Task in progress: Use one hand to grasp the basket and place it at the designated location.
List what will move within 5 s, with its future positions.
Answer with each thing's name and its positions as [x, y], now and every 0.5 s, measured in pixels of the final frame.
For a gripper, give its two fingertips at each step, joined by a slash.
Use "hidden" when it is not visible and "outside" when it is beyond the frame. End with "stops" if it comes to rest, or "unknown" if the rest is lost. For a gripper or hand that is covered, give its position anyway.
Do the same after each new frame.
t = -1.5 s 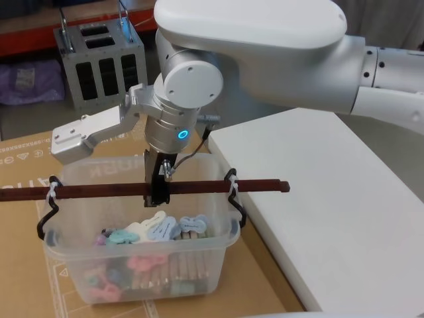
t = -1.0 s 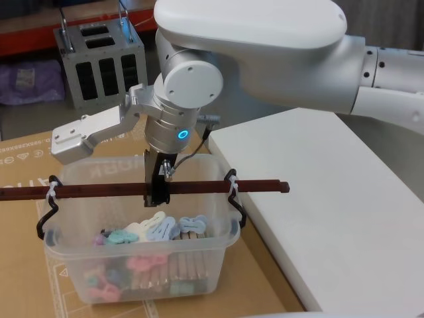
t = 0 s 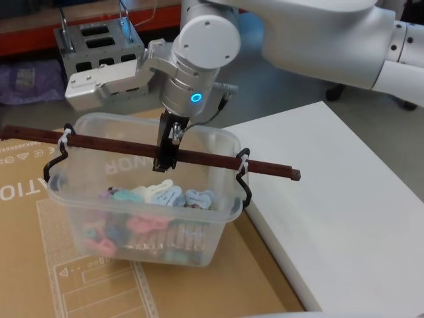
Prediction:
clear plastic basket with wooden handle: [146, 187] [164, 174] [183, 160] [202, 147] [220, 142] [247, 133] [275, 123] [301, 117] [314, 125] [327, 133] [335, 140]
black robot gripper: [160, 171]/[165, 164] [176, 158]/[181, 151] [192, 144]/[196, 138] [207, 133]/[212, 126] [222, 127]/[227, 121] [246, 118]/[252, 113] [274, 109]/[280, 104] [298, 103]/[306, 98] [312, 110]/[319, 106] [326, 117]/[333, 113] [333, 125]/[340, 122]

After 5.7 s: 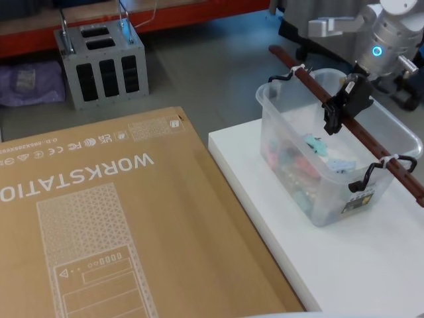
black robot gripper: [329, 133]/[337, 130] [327, 137]/[335, 134] [321, 138]/[335, 134] [313, 138]/[340, 129] [311, 135]/[345, 123] [312, 122]/[347, 111] [313, 104]/[348, 94] [314, 97]/[349, 86] [315, 92]/[349, 82] stops

